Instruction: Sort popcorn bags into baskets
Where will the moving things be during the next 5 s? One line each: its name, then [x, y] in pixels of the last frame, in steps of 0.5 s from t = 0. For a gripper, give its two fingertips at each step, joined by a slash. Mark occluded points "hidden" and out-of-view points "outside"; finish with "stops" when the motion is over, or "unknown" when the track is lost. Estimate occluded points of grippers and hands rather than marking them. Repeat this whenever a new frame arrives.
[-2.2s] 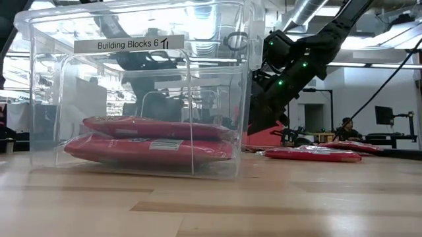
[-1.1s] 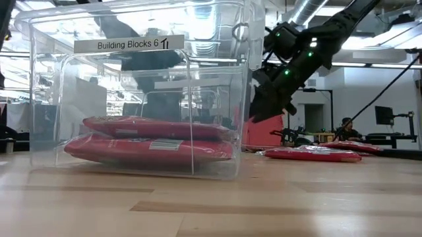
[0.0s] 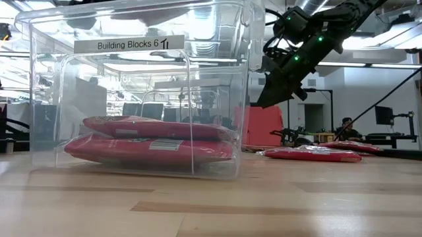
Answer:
clear plastic bin: [140, 89] [140, 89] [142, 89] [144, 89] [150, 89] stops
red popcorn bag: [148, 149] [148, 149] [150, 149] [152, 149] [160, 150] stops
red popcorn bag: [157, 128] [157, 128] [158, 128] [161, 128] [167, 128] stops
red popcorn bag: [160, 9] [172, 23] [176, 38] [179, 55] [185, 40] [178, 44] [181, 57] [179, 80] [172, 104] [171, 112] [170, 115]
red popcorn bag: [312, 155] [312, 155] [312, 155] [312, 155] [312, 155] [312, 155] [312, 155] [312, 155] [312, 155] [312, 155] [303, 154]
robot's left gripper: [150, 16]/[150, 16] [158, 38]/[158, 38] [164, 51]/[164, 51] [169, 62]/[169, 62] [169, 50]/[169, 50] [164, 48]/[164, 48] [164, 61]/[164, 61] [164, 68]/[171, 64] [156, 59]/[181, 42] [158, 48]/[175, 33] [160, 65]/[172, 50]
robot's right gripper: [258, 104]/[262, 107] [261, 107]/[266, 110] [261, 107]/[265, 110] [263, 109]/[266, 111] [262, 108]/[266, 111] [262, 108]/[266, 111] [262, 108]/[266, 111] [263, 109]/[266, 111] [262, 106]/[266, 108] [331, 128]/[336, 127] [367, 160]/[374, 159]

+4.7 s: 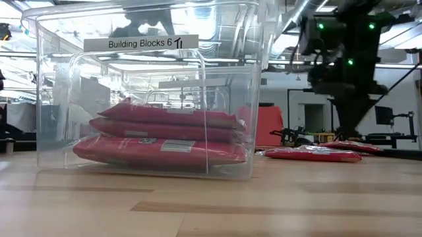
red popcorn bag: [312, 155] [287, 154] [243, 151] hidden hidden hidden hidden hidden [200, 122] [193, 43] [197, 16]
robot's left gripper: [161, 56]/[176, 41] [158, 85]/[169, 70] [156, 115]/[168, 100] [153, 120]/[164, 108] [163, 145]/[174, 135] [170, 150]/[181, 141] [179, 154]/[185, 147] [184, 150]/[184, 150] [197, 109]/[197, 109] [199, 49]/[199, 49] outside
robot's right gripper: [349, 133]/[354, 131] [348, 162]/[355, 161] [260, 150]/[265, 151] [235, 112]/[240, 114] [228, 128]/[232, 130] [218, 134]/[222, 136] [209, 145]/[213, 147] [210, 133]/[213, 135] [235, 81]/[238, 84] [253, 75]/[257, 78] [257, 79]/[261, 81]

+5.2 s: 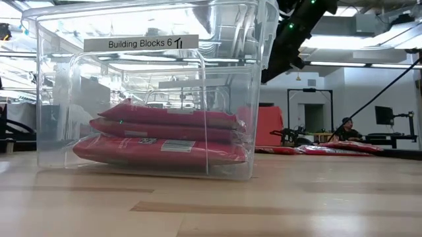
red popcorn bag: [198, 5] [198, 19] [197, 41] [199, 62] [196, 84] [176, 103] [171, 108] stops
red popcorn bag: [269, 149] [269, 149] [269, 149] [269, 149] [269, 149] [269, 149] [262, 149] [254, 149] [245, 149] [227, 149] [220, 149]
robot's left gripper: outside outside outside [182, 24]/[182, 24] [182, 52]/[186, 41] [167, 42]/[176, 11] [161, 62]/[170, 41] [160, 92]/[170, 76] [157, 96]/[167, 81] [155, 120]/[166, 106] [171, 122]/[180, 107]
robot's right gripper: [259, 80]/[263, 82] [263, 79]/[267, 81] [267, 77]/[271, 79] [267, 78]/[271, 80] [268, 79]/[272, 81] [268, 80]/[273, 81] [287, 103]/[293, 103] [289, 134]/[289, 134] [270, 151]/[270, 151] [236, 147]/[236, 147] [239, 135]/[239, 135]

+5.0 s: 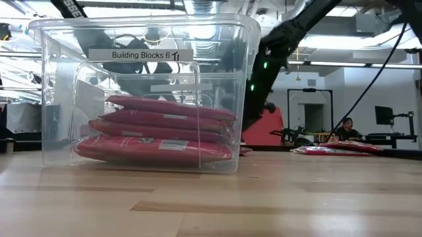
red popcorn bag: [220, 149] hidden hidden hidden hidden [210, 149] hidden hidden hidden [193, 62] [180, 11]
robot's left gripper: [171, 122]/[180, 107] [173, 120]/[182, 105] [171, 123]/[180, 109] [166, 128]/[176, 115] [164, 130]/[175, 117] [162, 132]/[173, 119] [172, 153]/[183, 138] [183, 151]/[190, 141] [191, 129]/[191, 128] [186, 47]/[186, 47] [130, 1]/[130, 1]
robot's right gripper: [239, 135]/[239, 135] [228, 149]/[229, 149] [215, 133]/[216, 133] [220, 144]/[220, 144] [235, 145]/[235, 145] [225, 136]/[225, 136] [225, 151]/[225, 151] [224, 151]/[224, 151] [229, 125]/[230, 126] [257, 66]/[258, 67] [274, 59]/[274, 59]

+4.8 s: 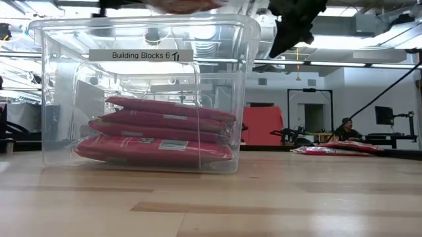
clear plastic bin: [144, 93] [144, 93] [146, 93] [156, 94] [160, 94] stops
red popcorn bag: [153, 149] [153, 149] [155, 150] [165, 150] [169, 150] stops
red popcorn bag: [158, 132] [158, 132] [160, 132] [167, 132] [171, 133] stops
red popcorn bag: [164, 120] [164, 120] [166, 121] [174, 121] stops
red popcorn bag: [171, 109] [171, 109] [173, 109] [183, 110] [186, 112] stops
red popcorn bag: [183, 2] [175, 26] [172, 53] [182, 86] [181, 97] stops
red popcorn bag: [349, 147] [349, 147] [349, 147] [349, 147] [348, 146] [342, 144] [336, 141] [308, 141] [275, 143] [264, 142] [251, 143]
red popcorn bag: [330, 151] [330, 151] [330, 151] [330, 151] [330, 151] [328, 152] [326, 152] [301, 153] [272, 153] [268, 153] [266, 153]
robot's left gripper: [152, 2]/[152, 2] outside [139, 30]/[139, 30] [155, 55]/[163, 40] [147, 15]/outside [133, 9]/outside [132, 13]/outside [130, 20]/outside [143, 58]/[154, 43] [184, 96]/[193, 81] [193, 128]/[202, 113]
robot's right gripper: [271, 56]/[272, 56] [272, 61]/[273, 62] [272, 61]/[273, 62] [275, 62]/[275, 63] [295, 84]/[296, 84] [334, 132]/[335, 132] [328, 150]/[329, 150] [268, 140]/[268, 140] [272, 102]/[273, 102] [272, 144]/[272, 144] [240, 133]/[241, 134]

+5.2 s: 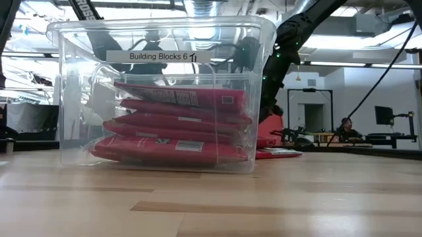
robot's left gripper: [192, 135]/[202, 121] [189, 144]/[200, 131] [190, 145]/[202, 131] [191, 145]/[202, 131] [190, 146]/[202, 132] [195, 126]/[202, 112] [168, 138]/[178, 132] [172, 156]/[188, 144] [181, 160]/[196, 146] [185, 159]/[200, 143] [185, 160]/[201, 144]
robot's right gripper: [246, 132]/[246, 133] [242, 132]/[242, 132] [237, 139]/[237, 139] [233, 123]/[233, 124] [234, 152]/[234, 152] [227, 149]/[228, 149] [228, 142]/[229, 143] [234, 142]/[235, 143] [237, 144]/[237, 145] [221, 143]/[221, 143] [228, 131]/[228, 131]

